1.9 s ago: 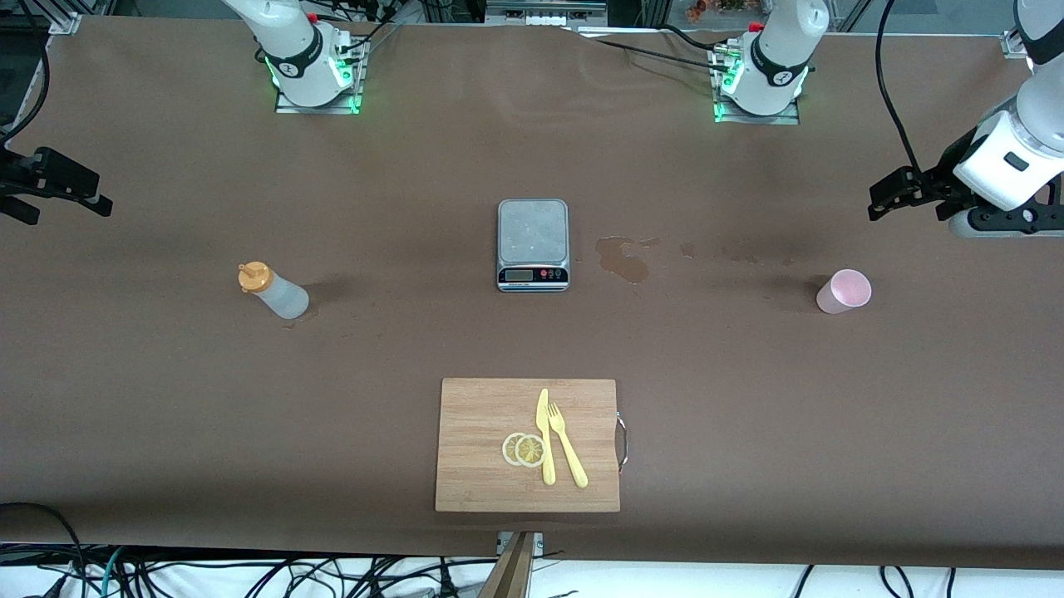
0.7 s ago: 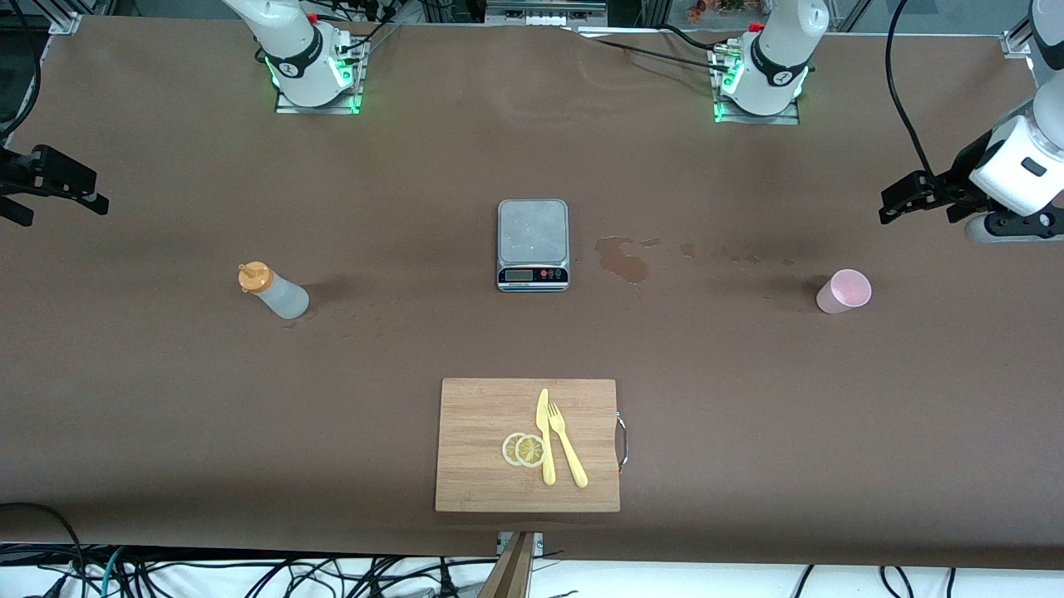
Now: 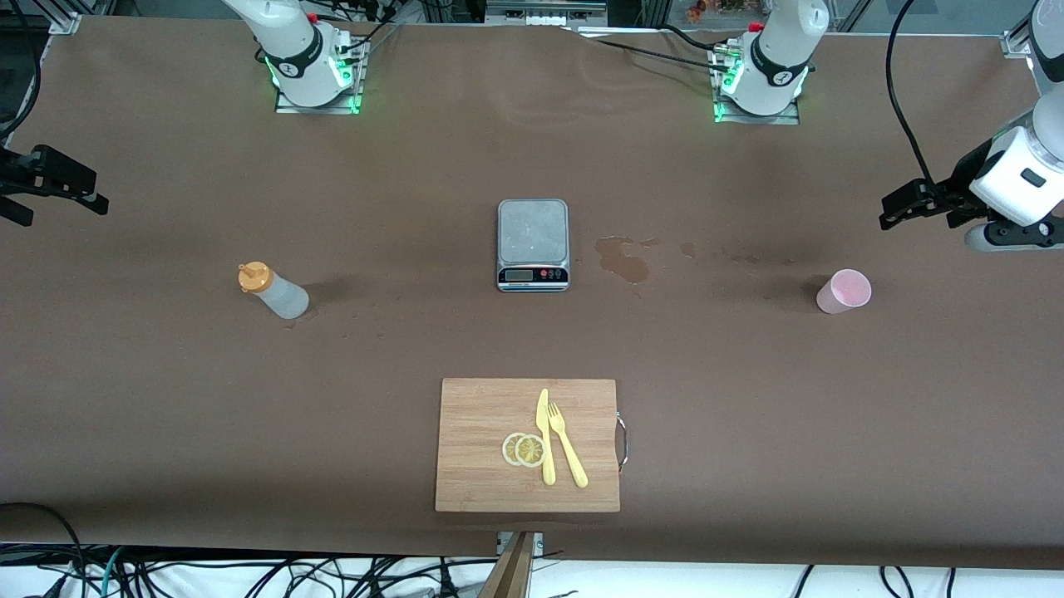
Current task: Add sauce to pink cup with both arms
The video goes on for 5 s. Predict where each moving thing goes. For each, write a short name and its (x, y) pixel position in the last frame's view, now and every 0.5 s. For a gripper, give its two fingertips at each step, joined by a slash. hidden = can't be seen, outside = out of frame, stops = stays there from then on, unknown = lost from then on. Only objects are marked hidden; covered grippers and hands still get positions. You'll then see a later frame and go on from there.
pink cup: (844, 291) (844, 291) (844, 291) (844, 291) (844, 291) (844, 291) (844, 291) (844, 291) (843, 288) (836, 287) (760, 253)
robot's left gripper: (886, 222)/(948, 220) (890, 222)/(951, 220) (890, 222)/(951, 220) (890, 225)/(951, 222) (926, 254)/(980, 244) (922, 267)/(969, 263) (889, 293)/(927, 288) (863, 289)/(892, 284) (858, 285)/(860, 285) (855, 285)/(857, 285) (769, 250)/(771, 249)

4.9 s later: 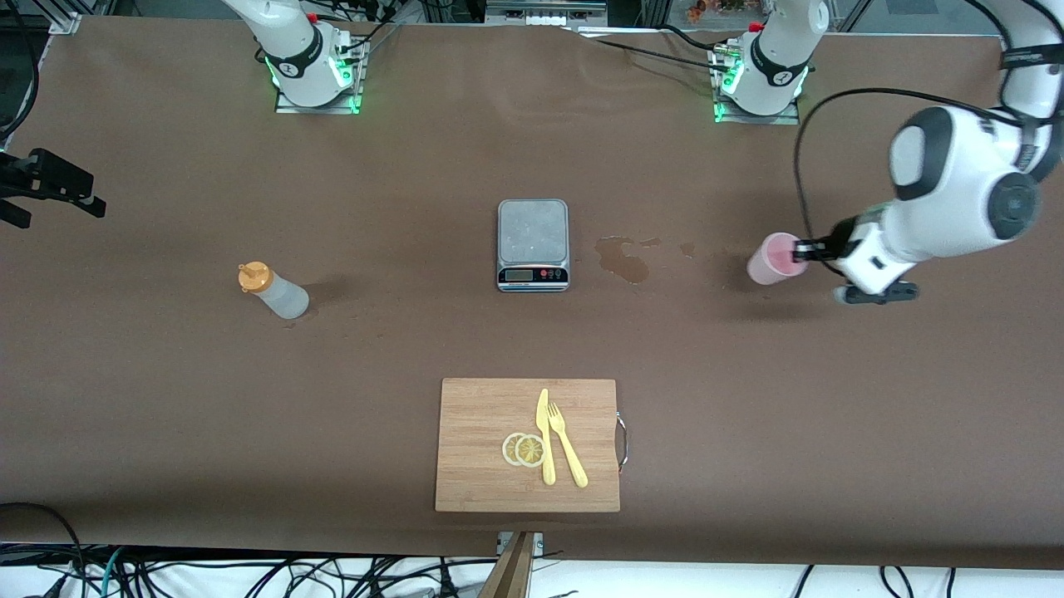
pink cup: (776, 257) (656, 226) (585, 214) (553, 212) (545, 218) stops
robot's left gripper: (791, 255)/(792, 255) (674, 223)/(676, 223) (579, 203)/(581, 203) (575, 219)/(576, 218) (562, 214)/(564, 214) (557, 211)/(558, 210) (550, 218)/(565, 215) (557, 218)/(600, 206) (638, 231)/(684, 211) (739, 267)/(787, 246) (813, 273)/(864, 254)
robot's right gripper: (30, 221)/(100, 211) (36, 223)/(106, 212) (32, 222)/(103, 212) (29, 219)/(100, 209) (37, 220)/(107, 209) (37, 220)/(108, 209) (35, 221)/(105, 208) (37, 218)/(107, 204) (66, 225)/(133, 210) (79, 233)/(145, 211) (78, 251)/(122, 205)

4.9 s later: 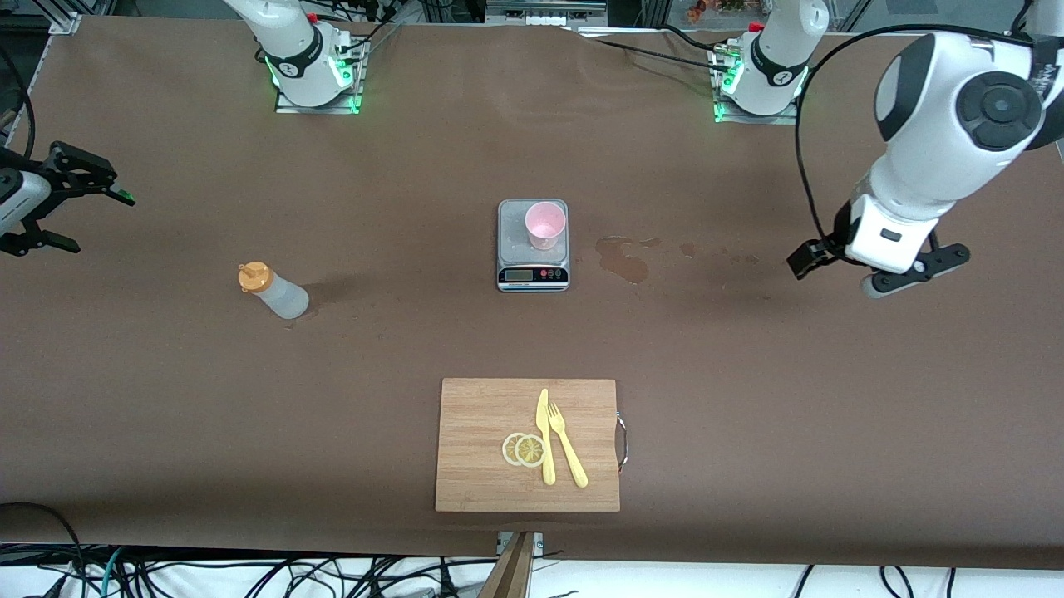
sauce bottle with orange cap: (274, 291) (274, 291) (274, 291) (274, 291) (274, 291) (274, 291) (275, 294) (276, 293) (276, 284) (306, 267) (365, 244)
robot's left gripper: (796, 271)/(847, 252) (845, 271)/(898, 253) (902, 222)/(964, 209) (883, 217)/(950, 208) (895, 211)/(964, 207) (924, 210)/(996, 206) (938, 213)/(1009, 207) stops
robot's right gripper: (79, 245)/(131, 203) (101, 270)/(126, 221) (173, 295)/(182, 246) (214, 288)/(220, 243) (239, 303)/(247, 259) (259, 312)/(266, 269) (282, 316)/(288, 279) (290, 312)/(293, 291) (278, 306)/(281, 288) (301, 278)/(308, 259) (358, 250)/(367, 233)

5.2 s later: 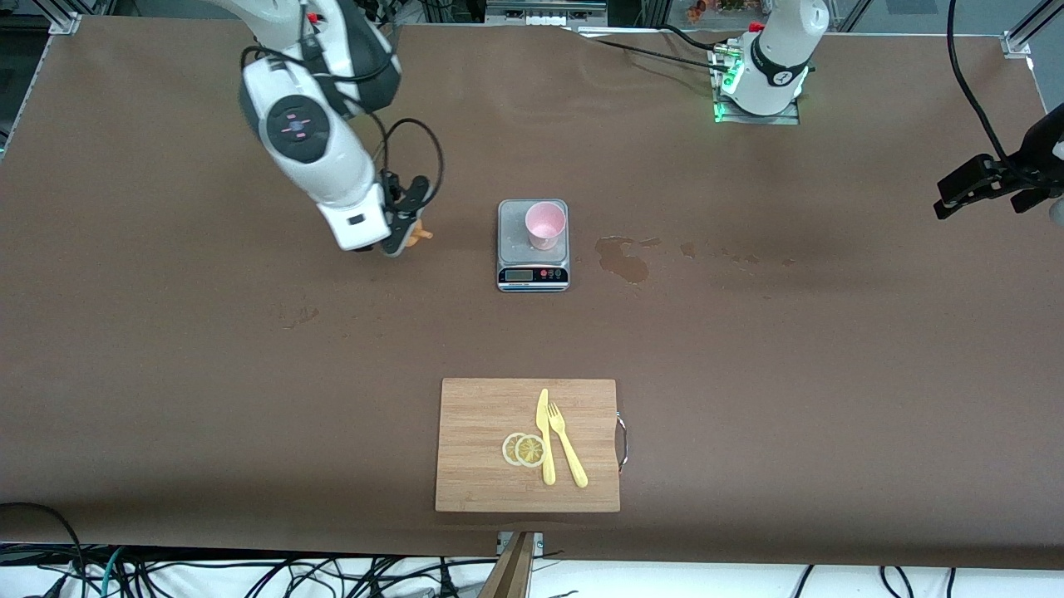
sauce bottle with orange cap: (392, 233) (413, 209) (433, 186) (446, 185) (459, 185) (465, 186) stops
robot's right gripper: (379, 238)/(388, 222) (421, 213)/(429, 198) (435, 203)/(442, 187) (448, 204)/(455, 189) (454, 194)/(461, 180) (464, 198)/(471, 183) (465, 200)/(472, 185) (465, 196)/(472, 181) stops

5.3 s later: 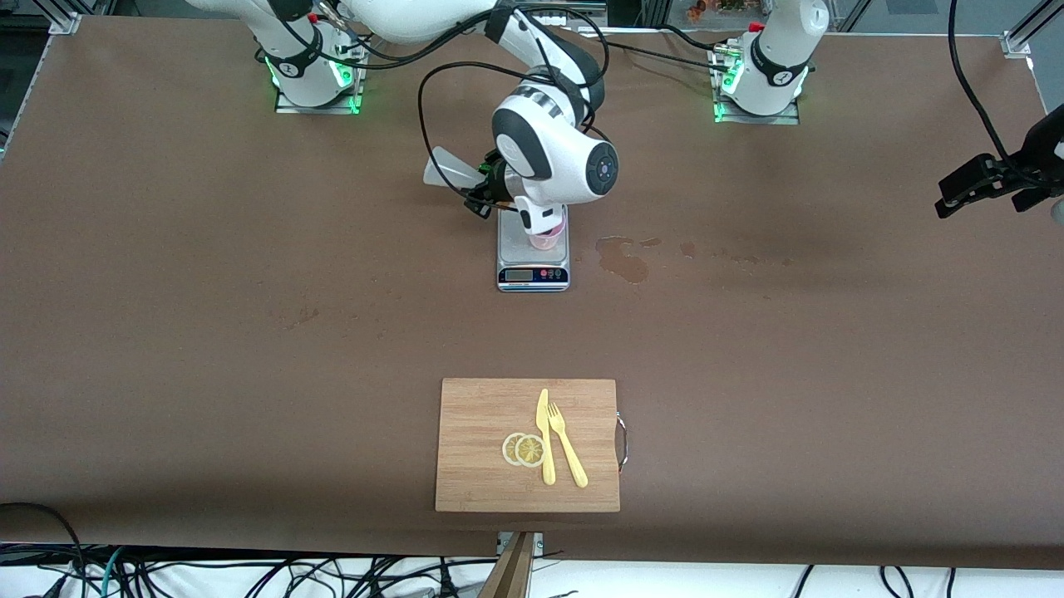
sauce bottle with orange cap: (471, 183) hidden (283, 242) (204, 273) (219, 300) (249, 313) (263, 317) stops
robot's right gripper: (464, 192)/(471, 177) (403, 210)/(412, 192) (278, 245)/(285, 224) (209, 281)/(211, 260) (233, 313)/(234, 295) (262, 323)/(263, 306) (280, 326)/(282, 309) (269, 337)/(274, 300) (196, 327)/(204, 280) (93, 282)/(110, 229) (57, 248)/(105, 201)

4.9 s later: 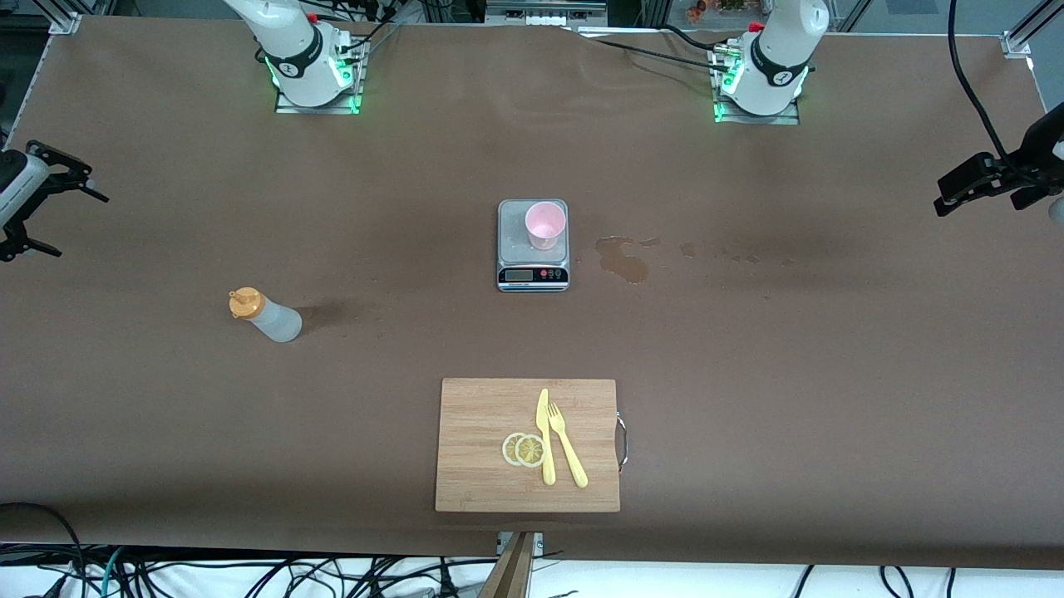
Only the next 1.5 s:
robot's right gripper: (57, 251)/(101, 201) (61, 220)/(127, 196) (86, 203)/(153, 194) unknown

